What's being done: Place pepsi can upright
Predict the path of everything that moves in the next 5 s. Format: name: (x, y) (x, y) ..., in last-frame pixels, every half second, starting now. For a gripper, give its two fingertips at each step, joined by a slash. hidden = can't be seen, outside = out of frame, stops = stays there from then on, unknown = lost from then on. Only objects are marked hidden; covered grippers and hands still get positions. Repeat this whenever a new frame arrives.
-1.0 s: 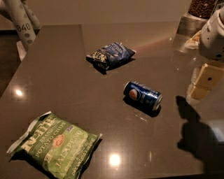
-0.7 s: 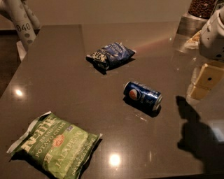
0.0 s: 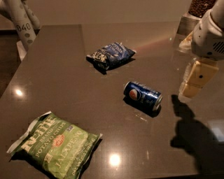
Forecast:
blue Pepsi can: (143, 96) (143, 96) (143, 96) (143, 96) (143, 96) (140, 94) (139, 87) (134, 77) (133, 70) (134, 68) (138, 70)
robot gripper: (183, 100)/(180, 48) (159, 103)/(163, 57) (135, 107)/(145, 67) (118, 109)/(133, 75) (115, 109)/(132, 77) (120, 99)/(131, 80) (117, 89)/(128, 72) (112, 75)/(123, 60) (113, 65)/(124, 51) (119, 61)/(129, 49) (125, 63)/(135, 50)

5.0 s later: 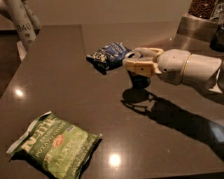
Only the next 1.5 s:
blue Pepsi can: (138, 70) (140, 75) (142, 78) (142, 79)
robot gripper: (125, 63)/(135, 50) (128, 66)/(140, 55) (132, 67)/(144, 58) (133, 68)/(145, 59)

